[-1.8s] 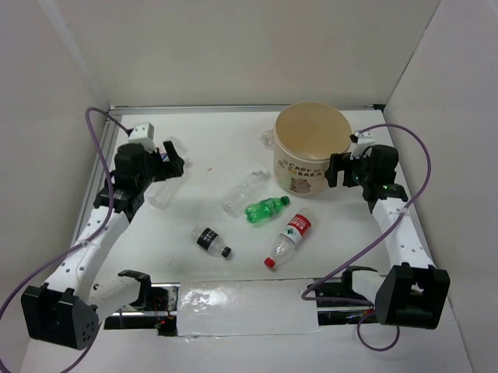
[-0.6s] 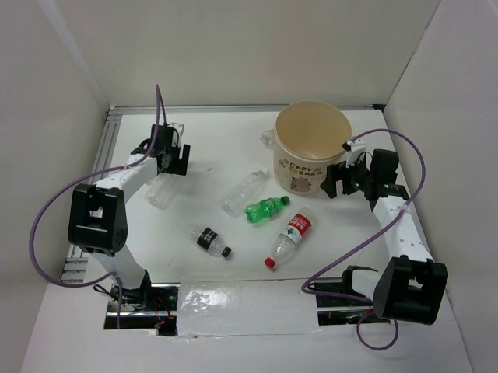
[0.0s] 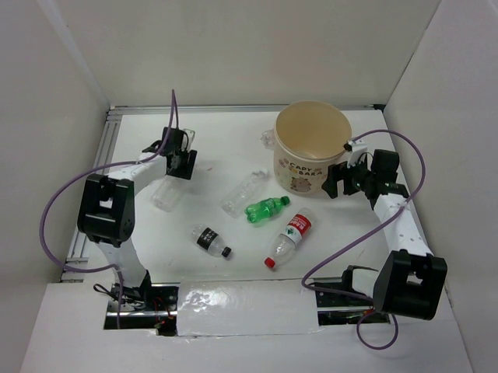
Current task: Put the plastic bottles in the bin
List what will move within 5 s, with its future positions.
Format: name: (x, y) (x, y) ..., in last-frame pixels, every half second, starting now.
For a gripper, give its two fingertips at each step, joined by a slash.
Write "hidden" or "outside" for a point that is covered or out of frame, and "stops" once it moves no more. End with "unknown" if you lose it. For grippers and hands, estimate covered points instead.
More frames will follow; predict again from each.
clear bottle with white and blue cap: (174, 186) (201, 158) (231, 127) (302, 100) (309, 149) hidden hidden (309, 154) stops
clear bottle with blue and orange label: hidden hidden hidden (163, 156) (163, 156) (163, 156) (163, 156) (163, 156) (163, 156) (163, 159) (220, 120)
large bottle with red label and red cap: (291, 236) (291, 236) (291, 236) (291, 236) (291, 236) (276, 215) (259, 191) (276, 129) (305, 136) (317, 153) (317, 157)
robot's left gripper: (171, 171)/(188, 176) (201, 177)/(214, 183) (230, 114)/(245, 121) (301, 82)/(314, 90) (311, 96)/(333, 106) (205, 137)/(231, 139) (153, 156)/(178, 151) (152, 144)/(177, 147) (152, 149)/(175, 156) (155, 149)/(172, 153) (195, 113)/(209, 118)
robot's right gripper: (323, 186)/(344, 177) (321, 189)/(341, 179) (323, 195)/(330, 190) (313, 227)/(319, 204) (303, 235)/(298, 207) (296, 252)/(279, 231) (274, 230)/(266, 218) (262, 134)/(266, 117) (293, 128)/(307, 105) (306, 147)/(321, 126) (324, 147)/(326, 144)

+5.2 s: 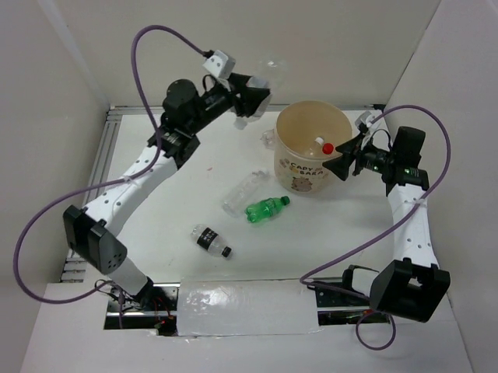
clear bottle with blue and orange label: (261, 91) (316, 123) (297, 139) stops
green bottle: (266, 209) (266, 209) (266, 209) (266, 209) (271, 188) (288, 132) (303, 138) hidden hidden (292, 148) (292, 148)
small bottle with black label and black cap: (211, 241) (211, 241) (211, 241) (211, 241) (211, 241) (211, 241) (217, 236) (260, 190) (313, 105) hidden hidden
robot's left gripper: (255, 79)/(269, 90) (312, 107)/(330, 120) (248, 110)/(273, 119) (193, 223)/(215, 213) (194, 243)/(213, 224) (201, 250)/(221, 232) (212, 244)/(221, 237) (256, 180)/(270, 180) (299, 103)/(326, 108) (256, 92)/(282, 94) (240, 112)/(259, 112)
robot's right gripper: (323, 163)/(335, 148) (320, 177)/(333, 154) (277, 219)/(271, 189) (270, 222)/(264, 197) (261, 209)/(256, 191) (278, 141)/(285, 119) (299, 141)/(312, 115) (340, 142)/(340, 142) (328, 176)/(337, 160) (327, 184)/(340, 162) (332, 181)/(346, 164)

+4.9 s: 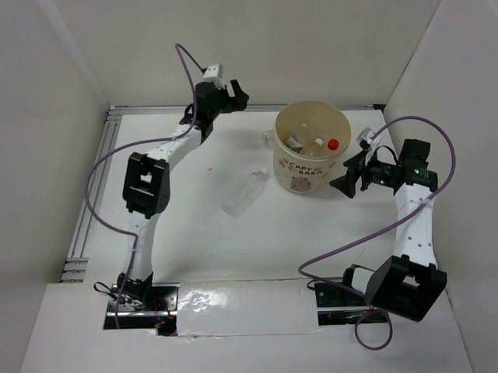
small bottle with red label and red cap: (279, 137) (279, 137) hidden hidden (279, 134) (257, 128) (243, 115) (301, 123) (309, 130) (304, 148) (303, 148)
robot's left gripper: (228, 98)/(248, 96) (251, 127)/(267, 129) (264, 133)/(279, 138) (264, 134)/(275, 137) (262, 136)/(273, 139) (233, 141)/(245, 144) (218, 117)/(232, 121) (274, 122)/(286, 130) (282, 122)/(301, 132) (273, 114)/(296, 125) (180, 172)/(205, 171)
robot's right gripper: (330, 182)/(344, 164) (336, 181)/(351, 166) (336, 181)/(351, 166) (335, 182)/(349, 167) (334, 183)/(348, 167) (332, 186)/(346, 171) (331, 188)/(344, 170) (328, 196)/(342, 176) (327, 201)/(342, 181) (321, 204)/(333, 181) (270, 209)/(266, 181)

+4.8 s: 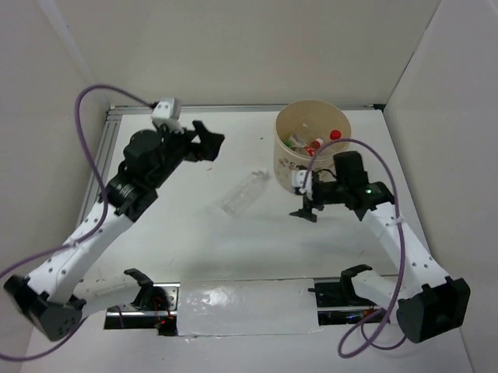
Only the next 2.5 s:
clear unlabelled bottle: (244, 193) (244, 193) (232, 184) (256, 127) (296, 105) (313, 140)
robot's left gripper: (199, 133)/(225, 136) (166, 195)/(190, 190) (159, 203)/(182, 197) (164, 199)/(186, 194) (180, 193)/(201, 189) (192, 174)/(214, 176)
robot's right gripper: (290, 213)/(291, 185) (254, 207)/(243, 184) (237, 197)/(232, 190) (231, 122)/(234, 106) (295, 120)/(306, 105) (314, 120)/(336, 108)

